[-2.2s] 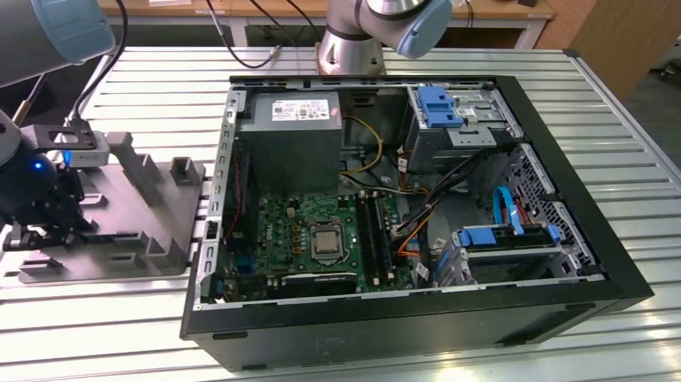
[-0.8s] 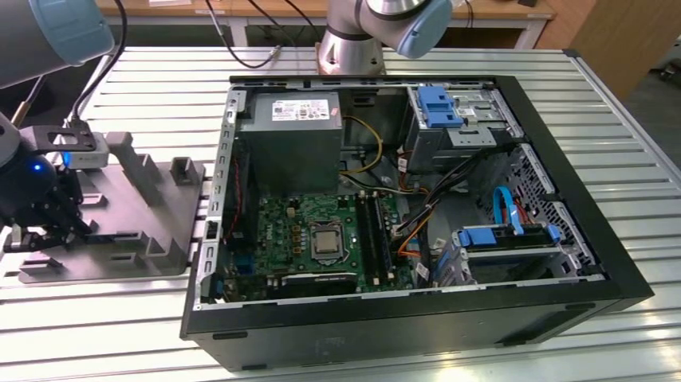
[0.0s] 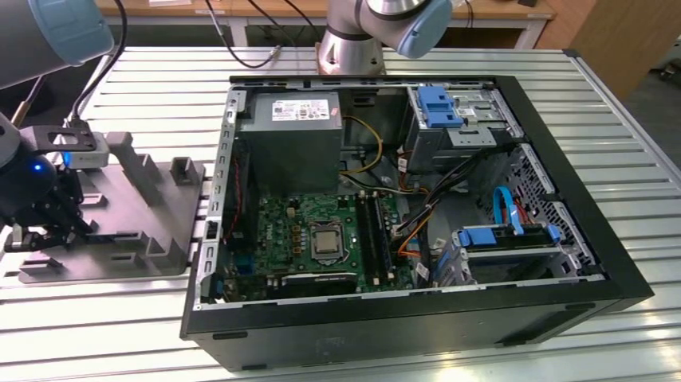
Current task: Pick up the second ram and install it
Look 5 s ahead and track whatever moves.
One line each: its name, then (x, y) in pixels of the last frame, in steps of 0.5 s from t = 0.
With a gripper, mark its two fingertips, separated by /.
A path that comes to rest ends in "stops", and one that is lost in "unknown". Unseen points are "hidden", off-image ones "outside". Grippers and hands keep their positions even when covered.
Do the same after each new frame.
RAM stick: (86, 239) (86, 239) (86, 239) (86, 239) (86, 239) (85, 238) (85, 238) (85, 237) (84, 236) (80, 232) (76, 229)
gripper: (90, 245)/(87, 252) (90, 245)/(87, 252) (89, 247)/(88, 249) (88, 248)/(88, 249) (88, 248)/(88, 248) (88, 247)/(87, 248) (87, 247)/(87, 248) (87, 247)/(87, 248) (86, 246)/(86, 247) (81, 242)/(81, 243) (75, 237)/(75, 238)

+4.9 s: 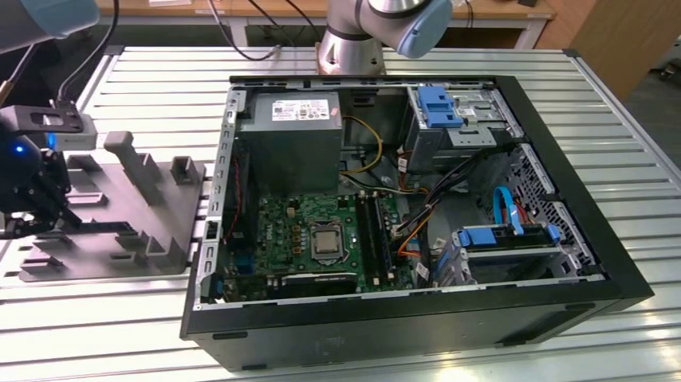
RAM stick: (77, 229) (74, 226) (71, 223) (69, 220) (66, 216) (56, 207) (49, 200) (43, 194) (36, 186) (27, 175) (17, 164)
gripper: (76, 238)/(76, 239) (72, 234)/(72, 235) (72, 234)/(71, 235) (70, 232)/(70, 233) (62, 226)/(62, 227) (53, 219)/(53, 220) (45, 212)/(45, 213) (36, 204)/(36, 205) (27, 196)/(26, 197) (15, 187)/(15, 188) (2, 176)/(1, 177)

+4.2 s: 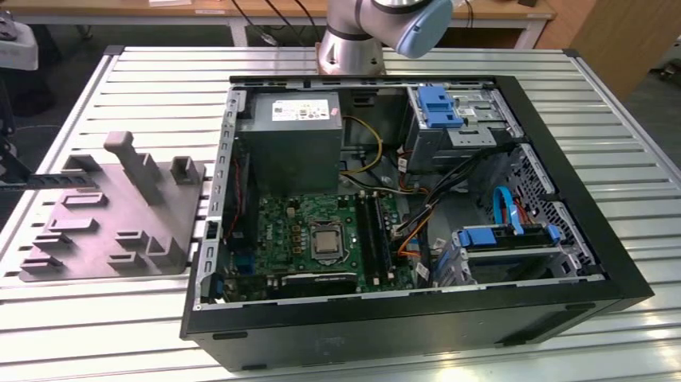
RAM stick: (33, 183) (23, 171) (14, 159) (4, 147) (0, 142) (0, 141) (0, 140) (7, 140) (16, 140) (26, 139) (35, 138)
gripper: (22, 193)/(22, 194) (10, 183)/(9, 184) outside outside outside outside outside outside (10, 153)/(9, 155) (28, 153)/(28, 154) (32, 151)/(32, 153)

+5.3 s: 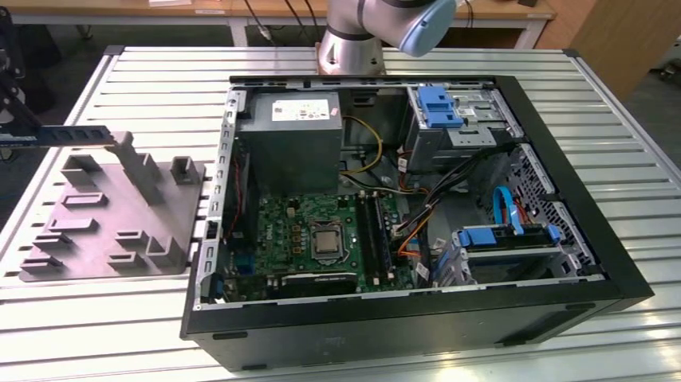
RAM stick: (39, 137) (50, 137) (70, 137) (89, 137) (115, 137) (142, 138) (164, 138) (184, 138) (205, 138) (229, 138) (254, 138)
gripper: (30, 148)/(29, 150) (38, 148)/(37, 149) (61, 148)/(60, 149) (84, 147)/(84, 149) (108, 147)/(108, 148) (131, 147)/(131, 148) (155, 147)/(154, 148) (178, 147)/(178, 148) (201, 146)/(200, 147) (224, 146)/(223, 147) (246, 145)/(246, 147)

